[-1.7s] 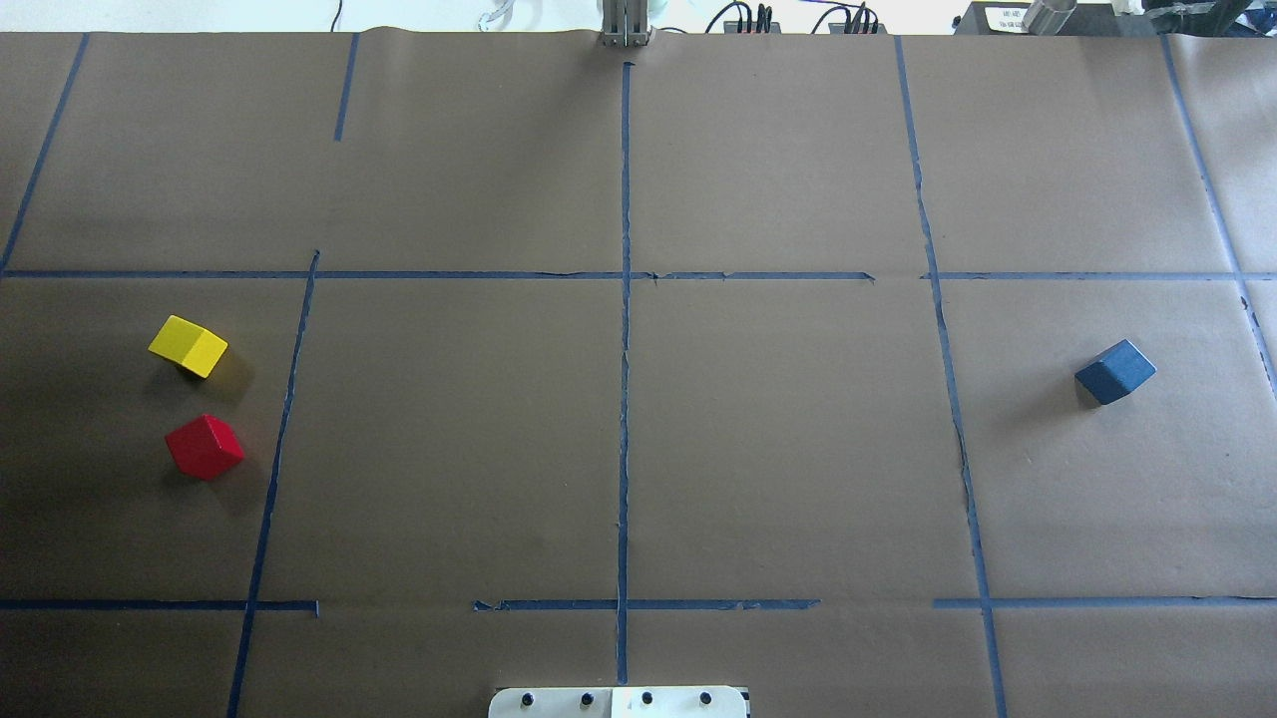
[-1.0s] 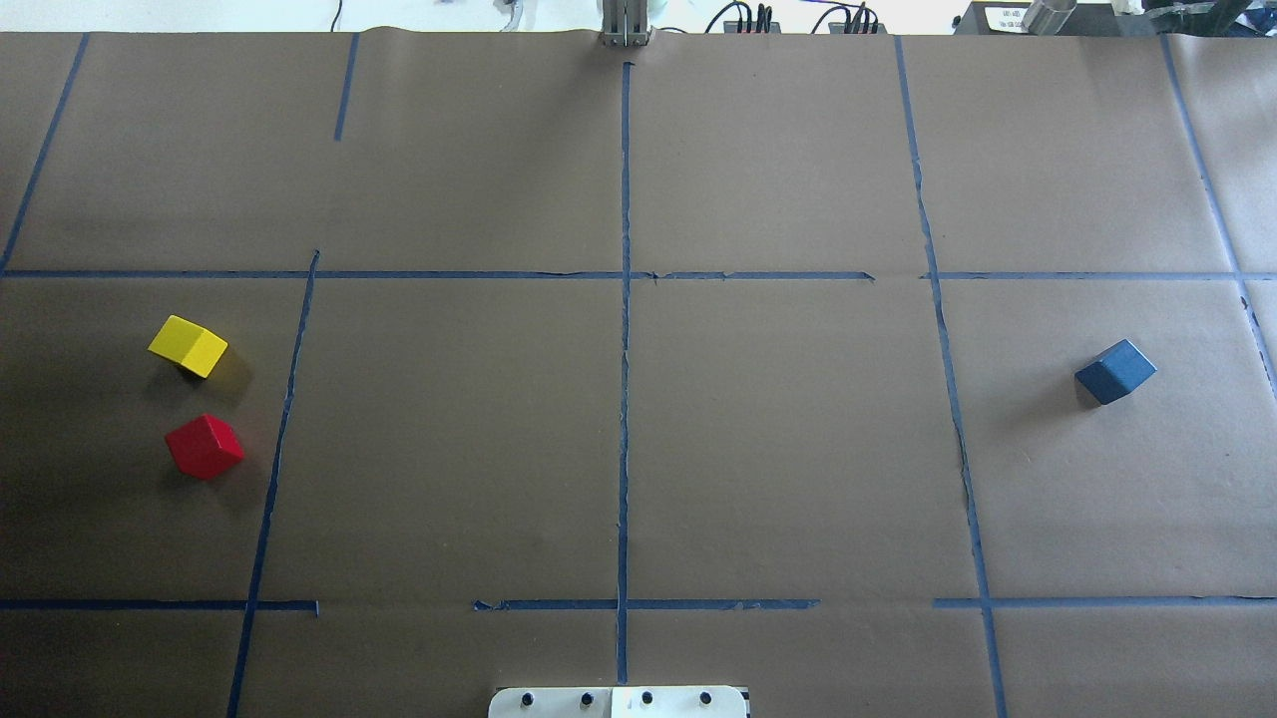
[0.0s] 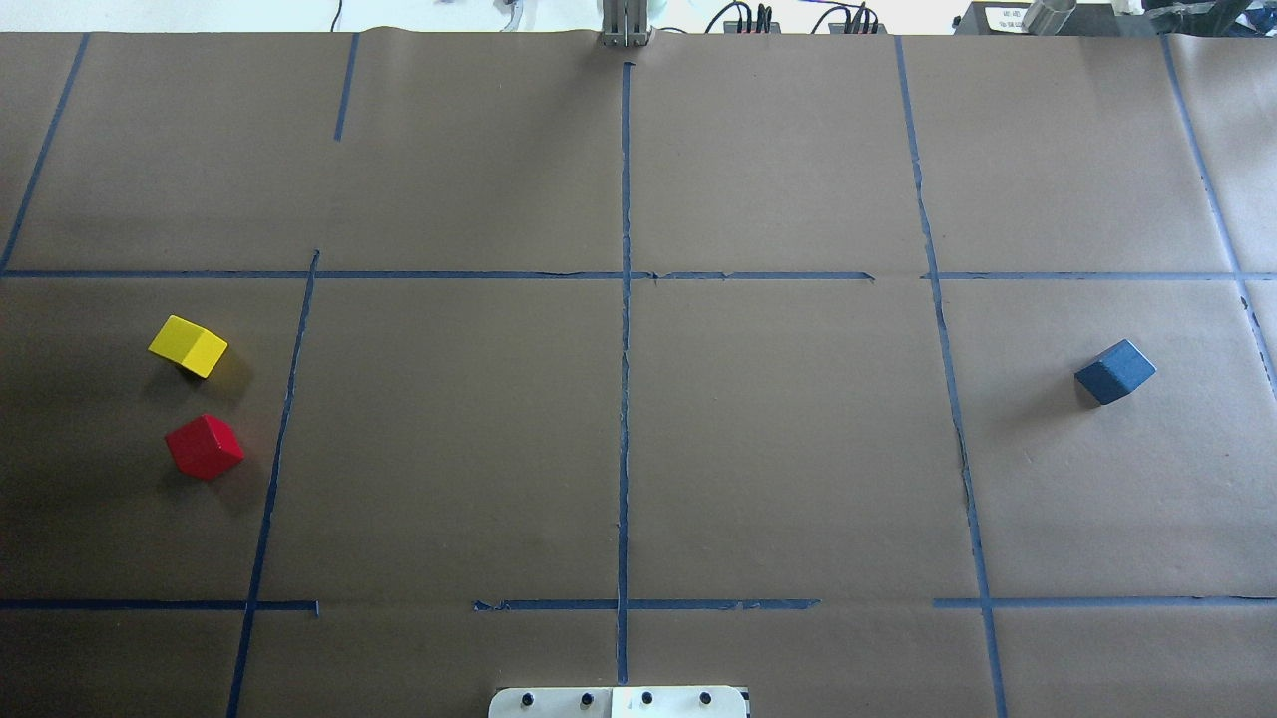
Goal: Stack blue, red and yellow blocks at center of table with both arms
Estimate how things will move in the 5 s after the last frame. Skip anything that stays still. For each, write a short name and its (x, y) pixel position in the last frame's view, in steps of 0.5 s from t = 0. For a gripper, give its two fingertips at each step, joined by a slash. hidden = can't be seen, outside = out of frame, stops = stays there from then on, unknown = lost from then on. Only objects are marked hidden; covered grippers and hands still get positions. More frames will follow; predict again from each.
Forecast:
blue block: (1115, 371) (1115, 371) (1115, 371) (1115, 371) (1115, 371) (1112, 374) (1049, 370) (867, 350) (688, 362) (626, 382) (623, 391)
robot's right gripper: outside outside (1199, 379)/(1243, 335) (1129, 383)/(1175, 343) (1110, 380)/(1158, 341) (1099, 388)/(1147, 349) (1094, 391)/(1124, 366) (966, 347)/(1000, 332) (717, 352)/(760, 352) (610, 376)/(652, 382) (607, 385)/(649, 392)

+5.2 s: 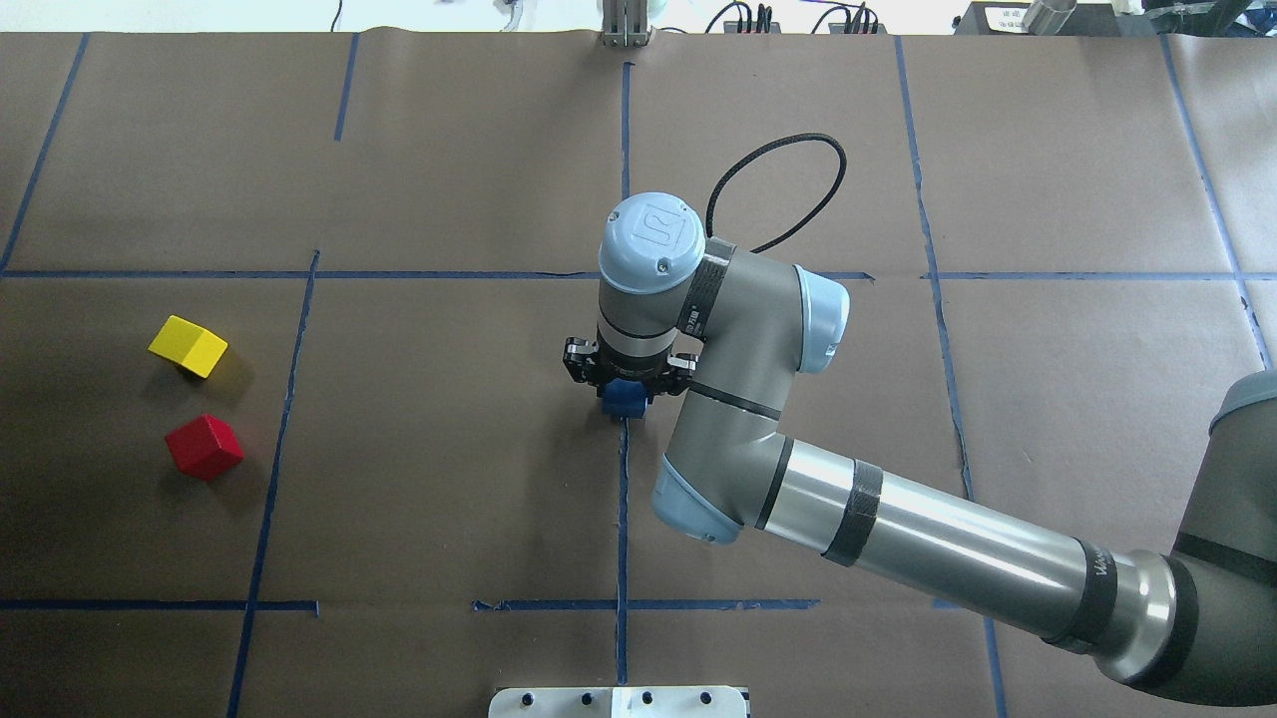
red block: (205, 447) (205, 447) (205, 447) (205, 447) (205, 447) (205, 447) (205, 447) (205, 447) (205, 447) (205, 447) (255, 419)
robot's left gripper: outside outside outside (27, 363)/(90, 390) (150, 390)/(197, 439) (181, 389)/(214, 446) (191, 401)/(221, 458) (197, 416)/(226, 474) (199, 422)/(226, 476) (200, 433)/(221, 477) (249, 414)/(268, 449)
robot's right gripper: (609, 388)/(650, 394) (606, 392)/(655, 396) (622, 349)/(697, 358) (819, 263)/(897, 280) (890, 273)/(966, 286) (897, 277)/(972, 289) (895, 277)/(971, 289) (896, 278)/(972, 291) (898, 277)/(973, 290) (898, 277)/(974, 290) (924, 277)/(999, 290)

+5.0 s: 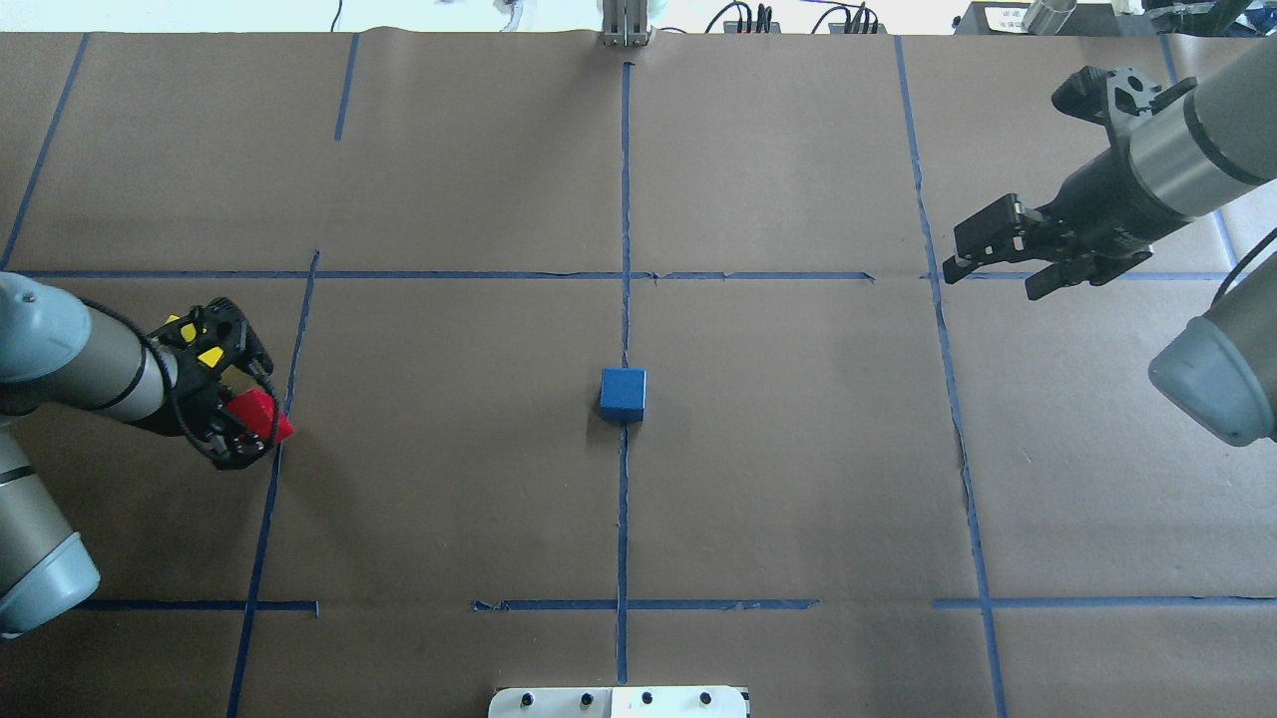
red block: (255, 419) (390, 387) (575, 393) (601, 399) (620, 385) stops
robot's left gripper: (249, 414)/(268, 449) (397, 376)/(431, 402) (550, 392)/(594, 405) (586, 400)/(632, 408) (603, 392)/(649, 396) (601, 395)/(646, 399) (601, 395)/(647, 399) (603, 390)/(649, 393) (602, 387)/(646, 391) (593, 385)/(658, 391) (580, 373)/(662, 379)
robot's right gripper: (924, 277)/(999, 290) (1016, 274)/(1093, 287) (1085, 280)/(1162, 291) (1101, 287)/(1179, 298) stops

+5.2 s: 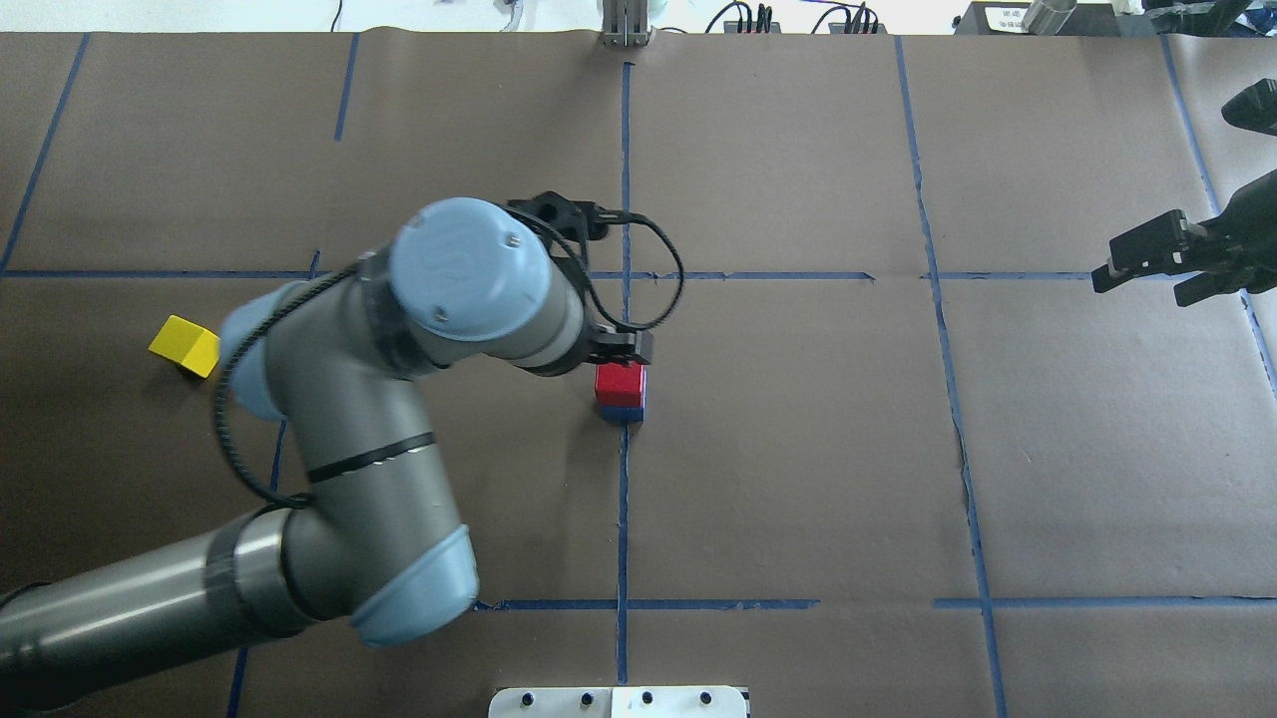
yellow block: (188, 347) (188, 347) (188, 347) (188, 347) (188, 347) (188, 347) (190, 340) (295, 350) (450, 370) (567, 378) (609, 365)
robot's left gripper: (541, 355)/(625, 360) (316, 287)/(397, 309) (155, 282)/(224, 312) (139, 313)/(203, 332) (142, 327)/(208, 340) (157, 338)/(220, 352) (169, 337)/(222, 351) (240, 308)/(279, 317) (425, 347)/(472, 350) (555, 374)/(605, 374) (587, 361)/(636, 361)

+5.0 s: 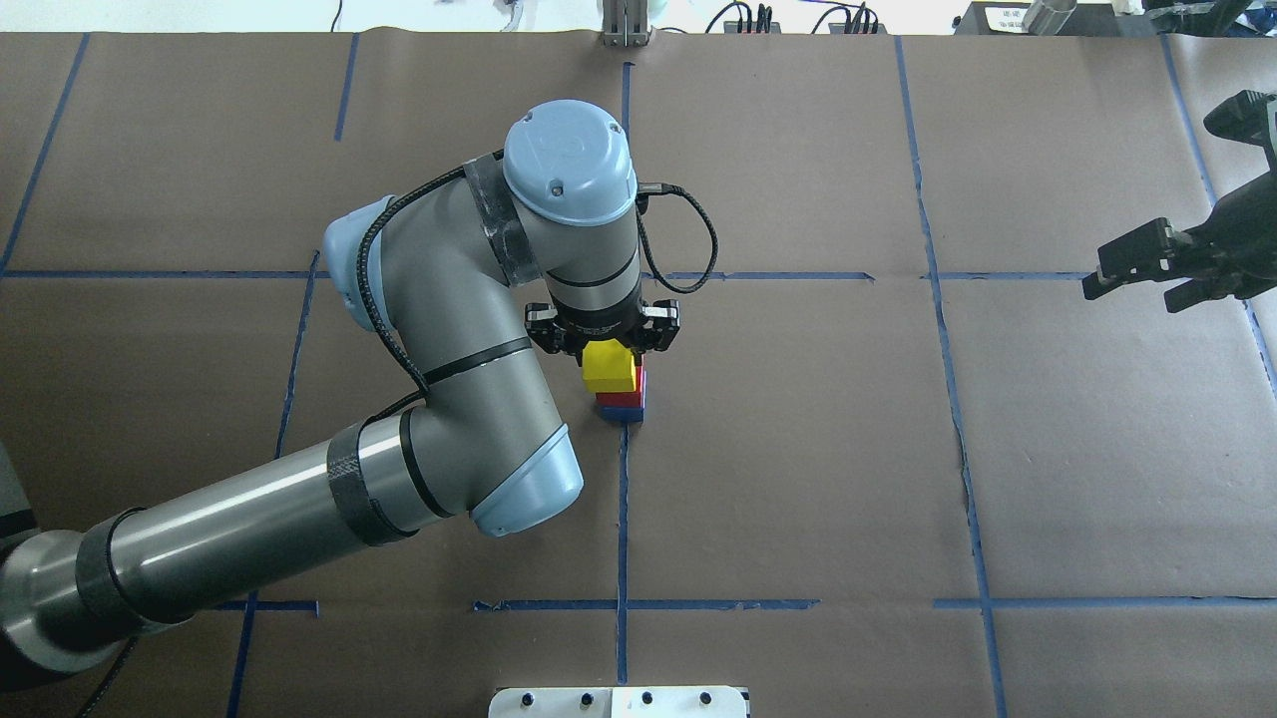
robot's left gripper: (587, 361)/(636, 361) (593, 359)/(641, 357) (595, 360)/(643, 359) (597, 360)/(645, 359) (598, 366)/(649, 366) (592, 354)/(676, 354) (523, 303)/(613, 302) (261, 270)/(345, 290) outside/(6, 267) outside outside
robot's right gripper: (1089, 292)/(1166, 304) (1089, 292)/(1166, 304) (1089, 292)/(1167, 304) (1089, 293)/(1167, 304) (1089, 293)/(1167, 305) (1089, 293)/(1167, 305) (1090, 292)/(1168, 304) (1142, 278)/(1221, 287) (1251, 280)/outside outside outside

